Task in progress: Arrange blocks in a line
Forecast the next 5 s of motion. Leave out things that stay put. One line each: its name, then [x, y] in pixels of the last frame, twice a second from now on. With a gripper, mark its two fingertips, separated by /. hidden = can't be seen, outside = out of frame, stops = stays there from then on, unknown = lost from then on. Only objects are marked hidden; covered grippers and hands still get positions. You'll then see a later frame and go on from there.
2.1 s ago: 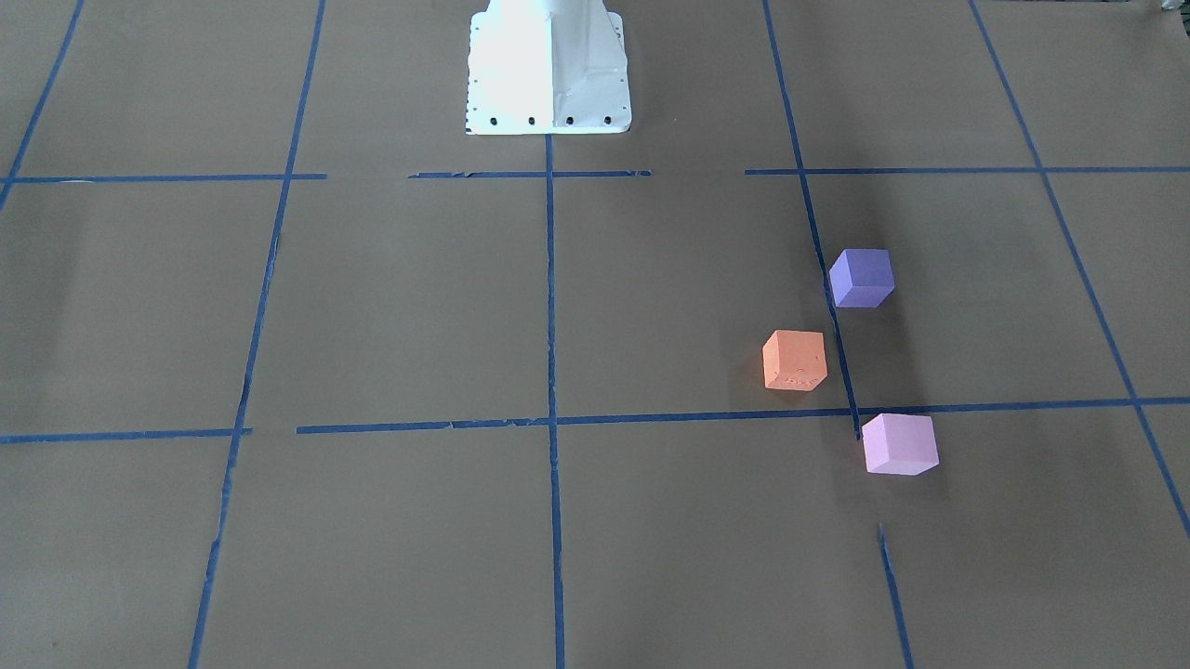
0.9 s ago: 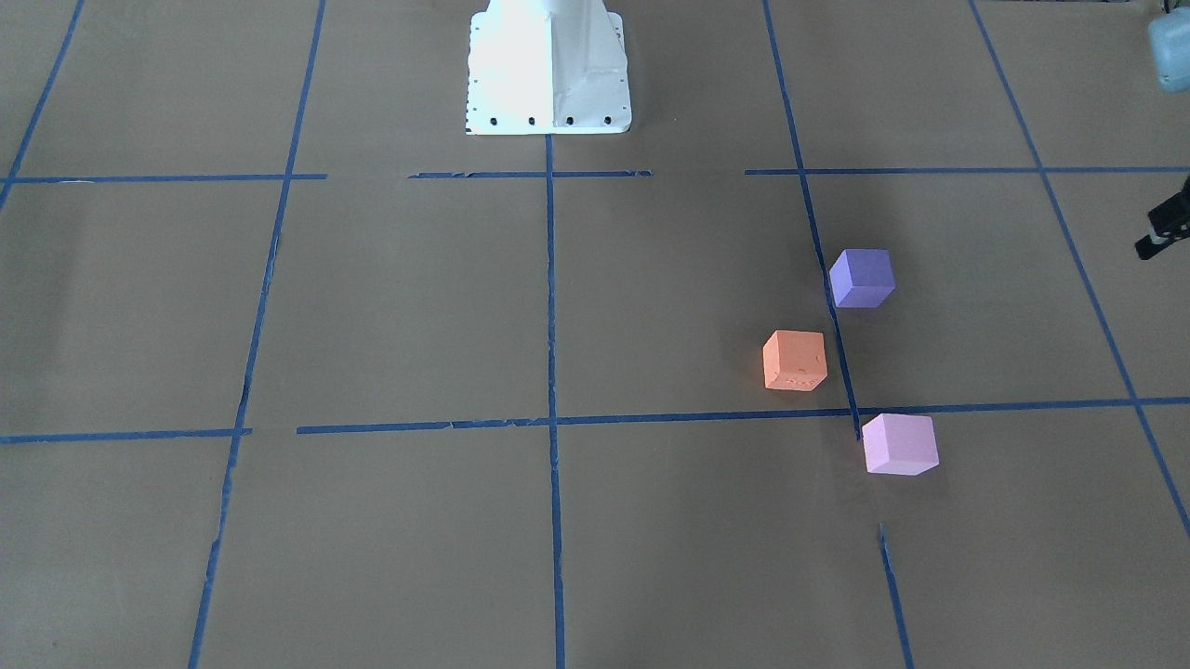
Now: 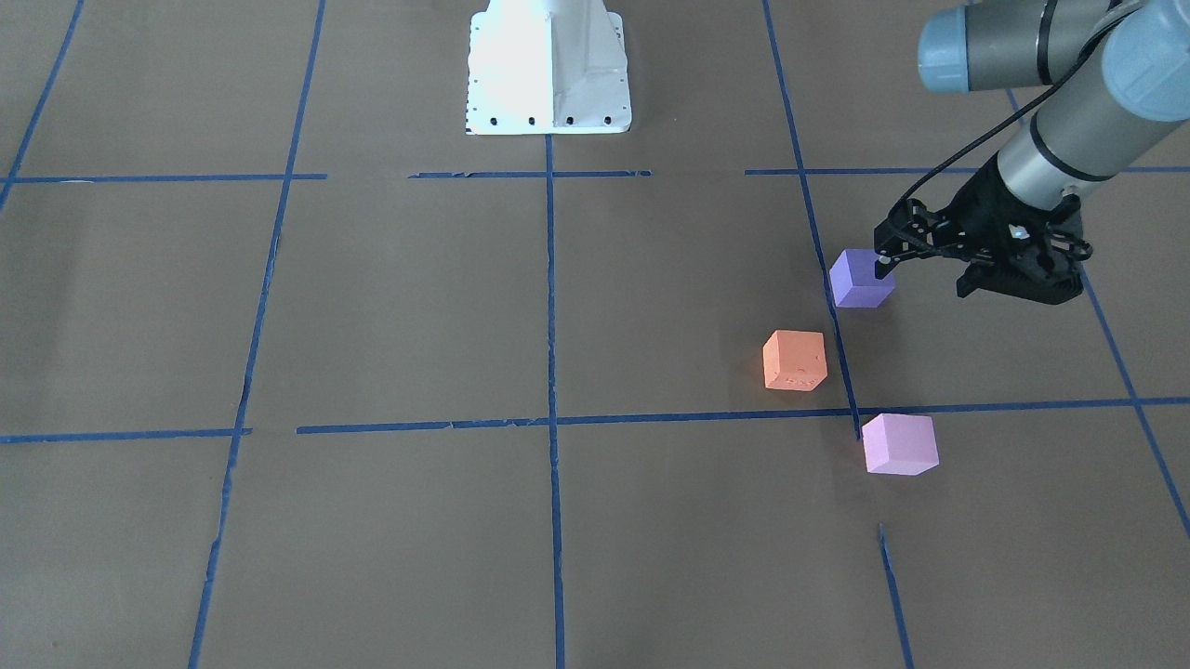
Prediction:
orange block: [794, 361] [794, 361] [794, 361] [794, 361] [794, 361] [794, 361] [794, 361] [794, 361] [796, 362] [798, 365] [820, 359]
robot's left gripper: [954, 290]/[879, 273] [911, 310]/[839, 292] [873, 321]/[807, 308] [839, 329]/[775, 317] [822, 337]/[759, 326] [823, 342]/[761, 331] [823, 348]/[761, 338] [825, 356]/[763, 346] [822, 360]/[760, 350] [811, 362]/[765, 355] [833, 354]/[792, 349]

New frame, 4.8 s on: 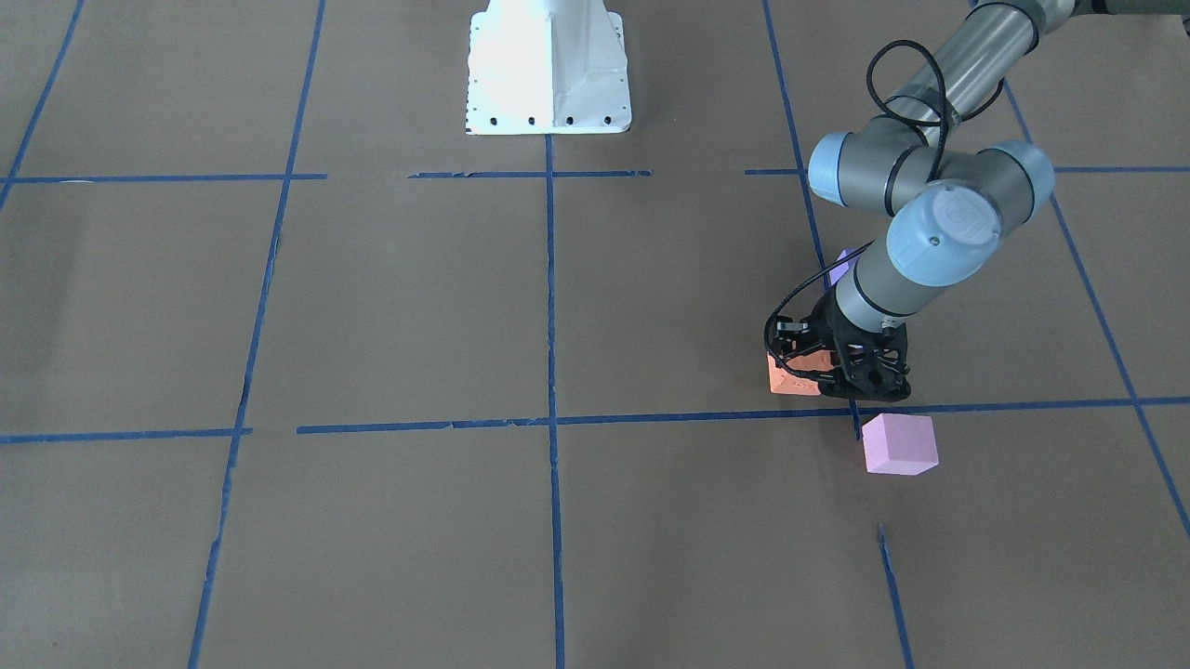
orange block: [800, 366] [855, 346] [906, 334] [939, 341] [941, 358] [933, 363] [924, 364] [913, 361] [903, 356] [893, 352] [886, 353]
robot's left gripper: [818, 364]/[780, 359] [872, 328]/[828, 323] [938, 328]/[891, 321] [964, 336]/[918, 328] [963, 357]/[920, 353] [948, 356]/[907, 353] [937, 361]/[898, 358] [927, 361]/[889, 357] [917, 354]/[879, 351] [907, 350]/[871, 346] [906, 351]/[869, 346]

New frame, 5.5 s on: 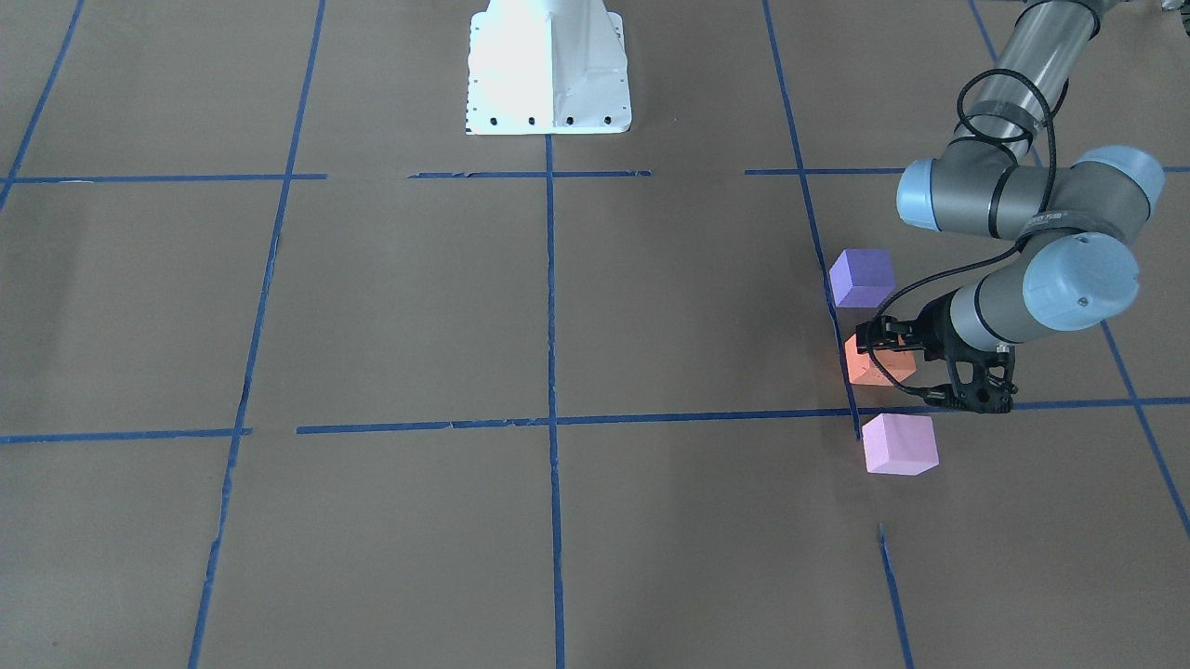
robot's left gripper: [920, 352]/[861, 345] [920, 351]/[859, 344] [939, 343]/[876, 335] [1048, 339]/[974, 322] outside outside outside outside outside stops

